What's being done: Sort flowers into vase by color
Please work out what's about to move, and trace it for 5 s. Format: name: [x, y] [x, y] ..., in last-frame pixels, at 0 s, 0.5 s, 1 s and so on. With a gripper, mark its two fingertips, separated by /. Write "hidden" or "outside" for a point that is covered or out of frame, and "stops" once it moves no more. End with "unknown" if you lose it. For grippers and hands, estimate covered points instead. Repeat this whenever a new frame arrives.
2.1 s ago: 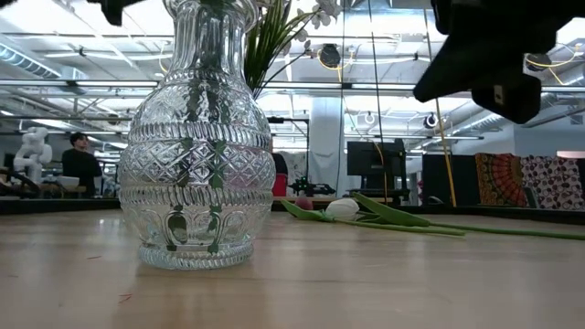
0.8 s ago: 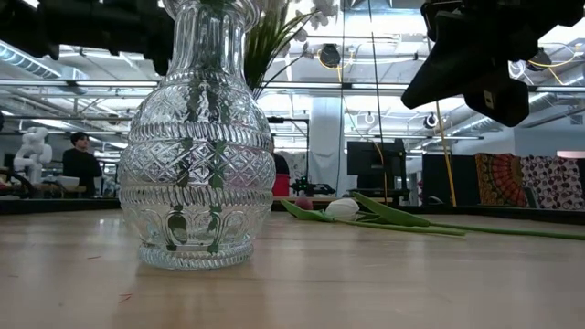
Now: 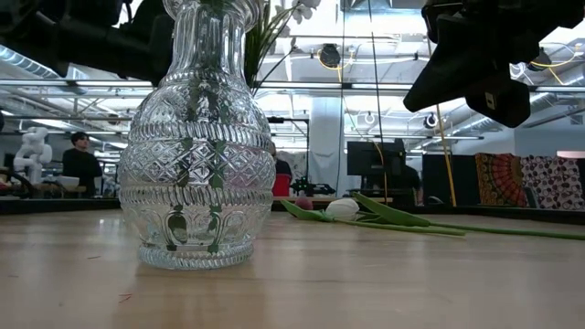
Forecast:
white tulip with green stem: [407, 218] [407, 218] [407, 218] [407, 218] [407, 218] [407, 218] [407, 218] [407, 218] [406, 218] [408, 181] [413, 119]
robot's left gripper: [232, 80]/[232, 80] [224, 104]/[225, 102] [195, 81]/[194, 78] [158, 123]/[156, 117] [154, 131]/[156, 122] [148, 142]/[156, 130] [147, 147]/[156, 136] [148, 148]/[156, 138] [148, 149]/[157, 139] [142, 155]/[150, 146] [152, 140]/[148, 135]
robot's right gripper: [407, 108]/[407, 108] [406, 108]/[406, 108] [406, 107]/[406, 107] [386, 112]/[386, 112] [385, 158]/[385, 158] [403, 169]/[403, 169] [398, 170]/[404, 172] [396, 203]/[403, 204] [414, 245]/[417, 243] [433, 226]/[433, 226] [393, 125]/[393, 125]

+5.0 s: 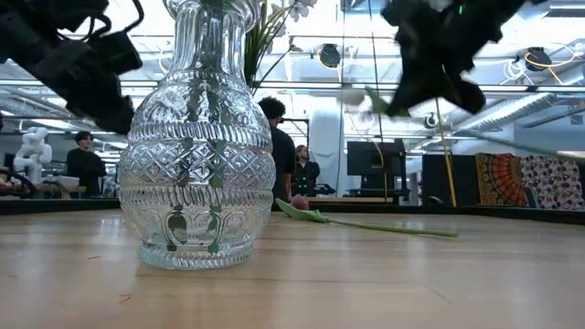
white tulip with green stem: [413, 119] [367, 37] [321, 14] [286, 5] [270, 5] [265, 7] [262, 18] [259, 41] [259, 58] [260, 62] [271, 59]
robot's right gripper: [393, 125]/[393, 125] [358, 25]/[358, 25] [311, 6]/[311, 6] outside outside outside outside [255, 12]/[255, 12] [252, 31]/[252, 32] [253, 34]/[256, 40] [274, 21]/[279, 31]

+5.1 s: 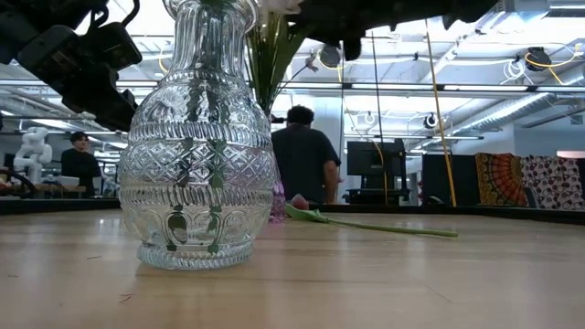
pink tulip with green stem: [340, 219] [340, 219] [340, 219] [340, 219] [346, 220] [375, 222] [430, 227] hidden hidden hidden hidden
robot's left gripper: [152, 133]/[144, 127] [152, 133]/[145, 126] [157, 134]/[155, 127] [159, 134]/[157, 128] [153, 142]/[150, 137] [144, 148]/[139, 143] [140, 148]/[134, 142] [124, 145]/[118, 135] [118, 140]/[111, 126] [109, 135]/[100, 119] [112, 132]/[104, 114]
robot's right gripper: [282, 19]/[287, 30] [329, 47]/[331, 58] [352, 131]/[359, 137] [334, 191]/[344, 192] [342, 227]/[353, 228] [402, 236]/[403, 236] [534, 253]/[534, 253] outside outside outside outside

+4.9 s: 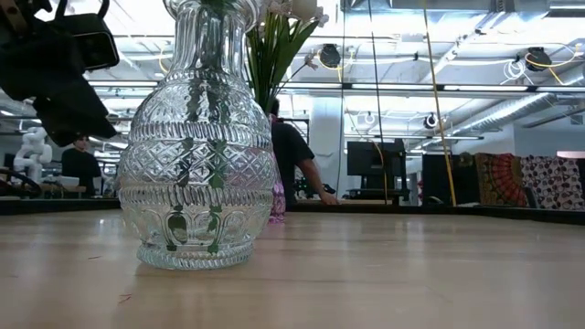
pink tulip with green stem: hidden hidden hidden hidden hidden hidden [231, 40] [227, 50] [223, 59] stops
robot's left gripper: [112, 132]/[103, 114] [114, 128]/[106, 109] [113, 128]/[106, 109] [116, 122]/[109, 102] [116, 121]/[108, 101] [117, 119]/[109, 98] [117, 118]/[109, 97] [117, 118]/[109, 97] [118, 119]/[107, 99] [141, 122]/[131, 109] [185, 103]/[180, 96]
robot's right gripper: outside outside outside outside outside outside outside outside outside [452, 72]/[451, 73] [446, 150]/[446, 150]

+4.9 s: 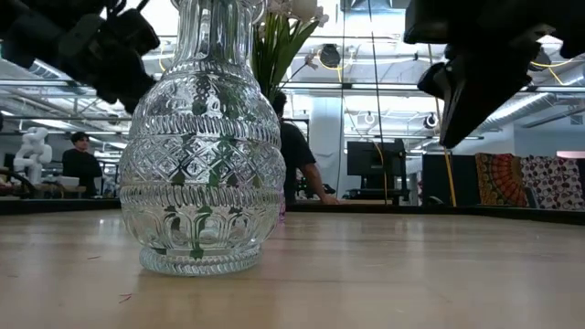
robot's left gripper: [183, 116]/[178, 109] [172, 106]/[168, 97] [160, 76]/[153, 65] [153, 88]/[145, 78] stops
robot's right gripper: [449, 147]/[449, 147] [448, 147]/[448, 147] [446, 127]/[446, 127] [458, 107]/[458, 107] [462, 102]/[462, 102] [459, 58]/[459, 58] [460, 100]/[460, 100] [462, 107]/[462, 107] stops

